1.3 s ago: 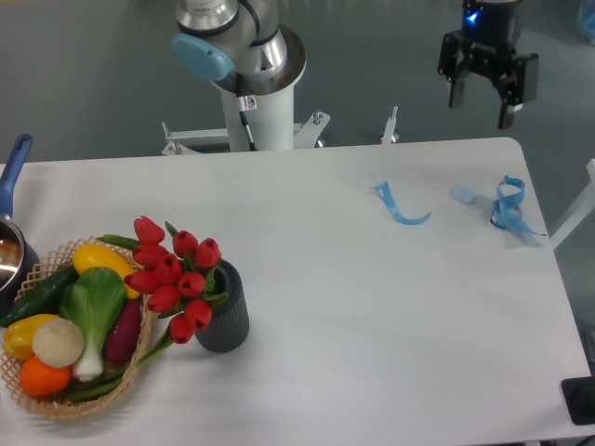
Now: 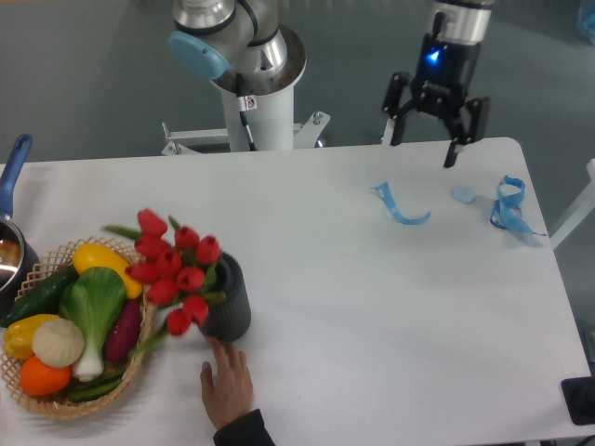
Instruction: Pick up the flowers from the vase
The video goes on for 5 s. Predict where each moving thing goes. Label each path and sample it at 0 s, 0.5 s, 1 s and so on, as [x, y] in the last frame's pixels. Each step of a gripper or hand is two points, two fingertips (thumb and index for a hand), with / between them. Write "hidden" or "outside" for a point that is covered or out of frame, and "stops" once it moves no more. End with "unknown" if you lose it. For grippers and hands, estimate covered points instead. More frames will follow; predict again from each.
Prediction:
red tulip bouquet: [177, 273] [182, 255] [182, 255] [182, 255] [182, 255] [182, 255] [182, 255] [184, 254] [187, 253] [173, 219] [177, 184]
human hand: [205, 363]/[210, 338] [184, 400]/[187, 381] outside outside outside outside outside outside outside outside outside
gripper: [446, 165]/[396, 145] [422, 181]/[372, 159] [366, 215]/[321, 187] [307, 245]/[267, 208] [250, 261]/[217, 218] [230, 271]/[201, 226] [218, 285]/[191, 239] [207, 278]/[194, 257] [213, 277]/[201, 258] [195, 246]/[180, 227] [182, 220]/[166, 201]

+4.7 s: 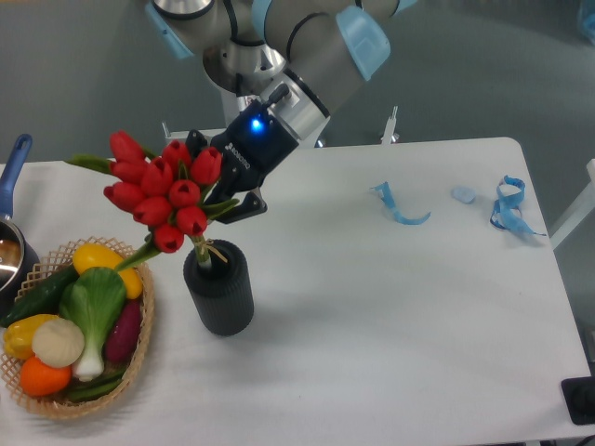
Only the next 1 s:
red tulip bouquet: [166, 199] [185, 173] [311, 158]
gripper: [186, 232]/[170, 213] [203, 212]/[184, 193] [318, 195]/[295, 180]

